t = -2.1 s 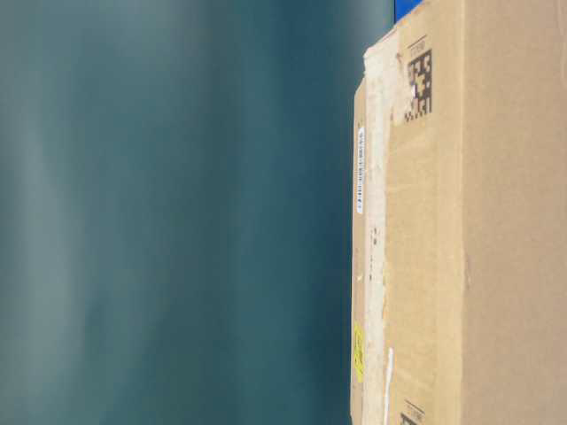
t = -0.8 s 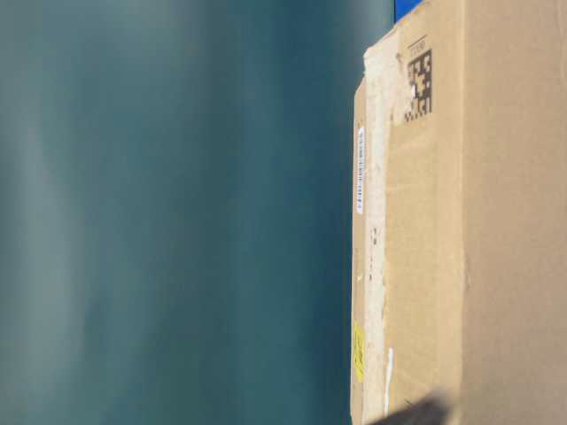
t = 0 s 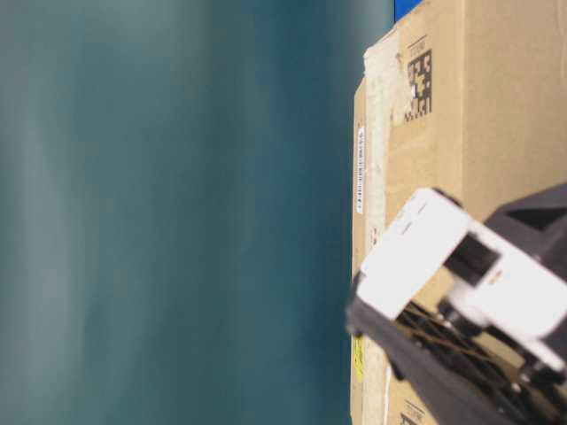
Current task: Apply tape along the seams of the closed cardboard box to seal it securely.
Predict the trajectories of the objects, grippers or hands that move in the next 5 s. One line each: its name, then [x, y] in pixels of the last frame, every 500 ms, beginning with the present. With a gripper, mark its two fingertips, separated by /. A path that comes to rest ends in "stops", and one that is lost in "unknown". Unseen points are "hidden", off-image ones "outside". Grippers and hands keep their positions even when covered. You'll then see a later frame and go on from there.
brown tape strip: hidden hidden hidden [426, 136] [307, 149] [314, 187] [367, 227] [371, 242] stops
left gripper: outside outside outside [326, 192]/[343, 208] [243, 179]/[255, 184] [256, 217]/[268, 224] [332, 272]/[343, 282] [358, 298]/[365, 310] [356, 294]/[363, 305] stops
right gripper: outside outside outside outside outside outside outside outside [140, 45]/[127, 46] [221, 170]/[204, 173] [340, 238]/[321, 238]

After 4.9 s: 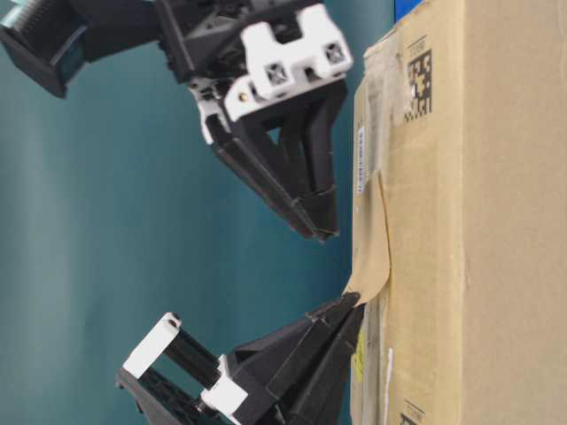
brown tape strip: [371, 241] [376, 245] [374, 250] [371, 258] [373, 260] [373, 261] [373, 262] [373, 262] [373, 262] [380, 263] [388, 263]
left gripper: [356, 293]/[363, 305] [358, 295]/[365, 307] [355, 296]/[363, 312] [317, 265]/[372, 328] [322, 269]/[373, 329] [292, 277]/[340, 323] [262, 284]/[307, 317] [250, 287]/[289, 307] [314, 268]/[333, 279] [367, 278]/[377, 284] [381, 300]/[392, 310]
right gripper: [331, 237]/[312, 237] [381, 242]/[364, 243] [380, 244]/[362, 244] [378, 244]/[360, 244] [381, 242]/[364, 242] [329, 225]/[315, 225] [277, 208]/[265, 209] [248, 204]/[239, 205] [313, 250]/[303, 250] [373, 270]/[363, 269] [389, 235]/[380, 237]

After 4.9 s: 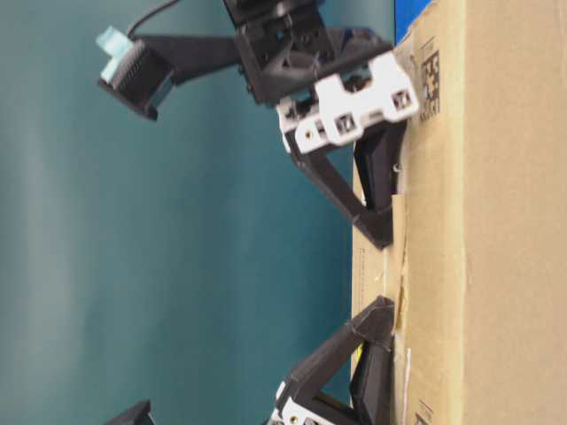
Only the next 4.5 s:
left gripper: [382, 298]/[392, 304] [380, 308]/[388, 334] [365, 268]/[376, 282] [360, 253]/[374, 259] [373, 276]/[387, 282] [386, 299]/[400, 304] outside outside outside outside
right gripper: [389, 245]/[380, 247] [390, 197]/[381, 200] [346, 248]/[336, 249] [332, 273]/[321, 274] [364, 258]/[354, 260] [397, 243]/[386, 247] [350, 189]/[340, 192] [247, 105]/[237, 107] outside outside

